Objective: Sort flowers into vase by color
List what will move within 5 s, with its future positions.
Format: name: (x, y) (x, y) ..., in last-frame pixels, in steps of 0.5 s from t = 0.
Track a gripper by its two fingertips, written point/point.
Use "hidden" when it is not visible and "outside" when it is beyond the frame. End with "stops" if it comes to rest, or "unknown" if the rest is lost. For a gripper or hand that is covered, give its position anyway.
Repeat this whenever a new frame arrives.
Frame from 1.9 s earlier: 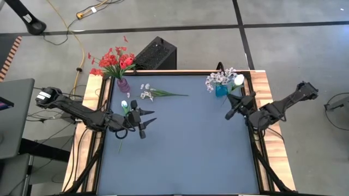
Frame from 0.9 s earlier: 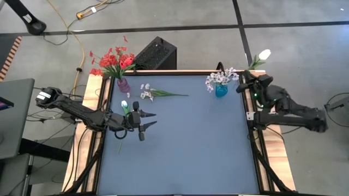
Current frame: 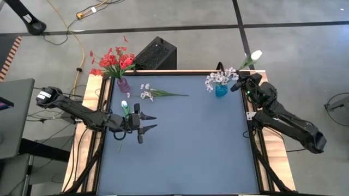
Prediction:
white tulip: (248, 62) (245, 70) (241, 76) (238, 77) stops
white tulip: (124, 120) (124, 120) (124, 120) (124, 120) (124, 120) (124, 120) (124, 120) (124, 120) (151, 120) (163, 124) (174, 126)
robot's left gripper: (157, 118)/(157, 124) (157, 119)/(157, 124) (157, 119)/(157, 125) (156, 121)/(157, 127) (149, 127)/(150, 132) (131, 124)/(133, 126) (126, 123)/(129, 125) (126, 124)/(129, 126) (142, 127)/(142, 127) (159, 133)/(159, 133) (177, 141)/(177, 141)
robot's right gripper: (236, 71)/(236, 71) (232, 76)/(236, 75) (232, 83)/(237, 81) (231, 92)/(236, 90) (227, 103)/(230, 99) (215, 122)/(215, 117) (211, 130)/(211, 124) (211, 130)/(211, 123) (210, 132)/(210, 125) (197, 144)/(195, 136) (177, 145)/(176, 137)

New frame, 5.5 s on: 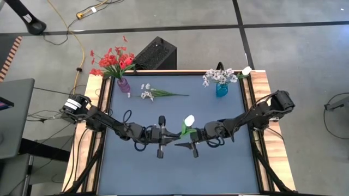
white tulip: (186, 128) (184, 127) (207, 118) (232, 100) (244, 87) (241, 82) (241, 78) (243, 76) (246, 75) (244, 75) (241, 76)
robot's left gripper: (180, 138)/(180, 138) (180, 138)/(180, 138) (173, 126)/(174, 132) (168, 125)/(169, 132) (168, 125)/(169, 132) (168, 124)/(169, 130) (169, 123)/(170, 129) (170, 121)/(170, 128) stops
robot's right gripper: (175, 145)/(173, 137) (174, 140)/(174, 139) (195, 131)/(195, 131) (224, 101)/(224, 100) (233, 86)/(234, 86) (233, 84)/(234, 84) (230, 81)/(230, 81) (228, 81)/(228, 81) (231, 80)/(231, 80) (231, 80)/(231, 79) (228, 81)/(229, 80)

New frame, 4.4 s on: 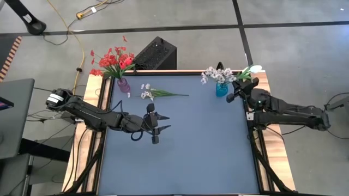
white tulip: (245, 75) (240, 76) (242, 78) (235, 80) stops
sprig of small white flowers: (155, 93) (155, 93) (155, 93) (155, 93) (155, 93) (155, 93) (155, 93) (155, 94) (153, 104) (151, 121) (154, 126)
robot's left gripper: (170, 118)/(171, 124) (170, 119)/(171, 125) (170, 121)/(170, 127) (168, 124)/(168, 130) (166, 112)/(168, 118) (173, 96)/(174, 101) (168, 90)/(169, 95) (163, 92)/(163, 96) (164, 103)/(164, 103) (162, 123)/(162, 124) (161, 131)/(161, 131)
robot's right gripper: (232, 79)/(232, 79) (228, 81)/(229, 80) (227, 83)/(229, 82) (225, 91)/(230, 86) (223, 108)/(227, 103) (224, 120)/(226, 114) (223, 126)/(224, 119) (221, 128)/(222, 121) (219, 137)/(219, 129) (208, 152)/(207, 144) (184, 139)/(185, 133)

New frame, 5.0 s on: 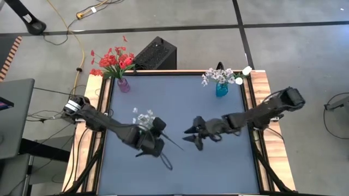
sprig of small white flowers: (154, 126) (153, 125) (153, 125) (152, 123) (152, 120) (167, 110) (201, 103) (248, 84) (273, 53) (270, 37) (270, 37)
robot's left gripper: (161, 131)/(161, 131) (162, 132)/(162, 132) (161, 131)/(161, 131) (162, 129)/(162, 129) (163, 124)/(161, 128) (150, 129)/(148, 136) stops
robot's right gripper: (184, 139)/(185, 133) (168, 141)/(168, 136) (166, 138)/(166, 134) (166, 134)/(166, 133) (166, 133)/(165, 133) (177, 121)/(177, 121) (204, 115)/(204, 115) (238, 97)/(238, 97) (255, 64)/(255, 63) (258, 46)/(259, 46) (257, 50)/(257, 50)

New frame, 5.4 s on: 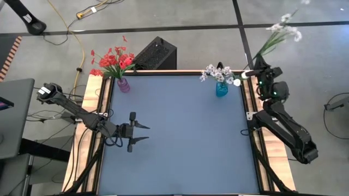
white tulip: (238, 78) (237, 79) (237, 79) (237, 79) (236, 80) (234, 81) (232, 81) stops
white tulip: (232, 84) (231, 84) (231, 84) (231, 84) (228, 84) (226, 84) (225, 85) stops
sprig of small white flowers: (273, 42) (276, 47) (262, 54) (254, 53) (249, 53) (243, 53) (237, 54) (233, 57) (230, 59) (227, 61) (228, 64)
robot's right gripper: (258, 54)/(258, 54) (260, 58)/(260, 58) (249, 69)/(249, 69) (244, 69)/(244, 69) (238, 68)/(238, 68) (234, 69)/(234, 68) (230, 70)/(231, 70) (227, 72)/(228, 71) (223, 75)/(225, 73) (224, 77)/(226, 76) (225, 80)/(227, 79)

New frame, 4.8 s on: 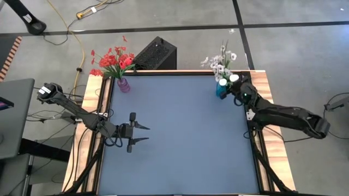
sprig of small white flowers: (225, 62) (231, 67) (231, 71) stops
robot's left gripper: (150, 130)/(149, 138) (150, 130)/(149, 138) (150, 130)/(149, 138) (150, 130)/(149, 138) (150, 127)/(150, 135) (154, 116)/(154, 124) (144, 110)/(145, 117) (139, 108)/(141, 115) (140, 111)/(141, 118) stops
robot's right gripper: (223, 79)/(225, 78) (227, 83)/(229, 82) (225, 89)/(231, 85) (217, 104)/(219, 97) (211, 114)/(208, 105) (201, 126)/(199, 117) (208, 115)/(208, 113) (210, 114)/(210, 113) (212, 111)/(212, 111) (216, 106)/(216, 106) (216, 106)/(216, 106)

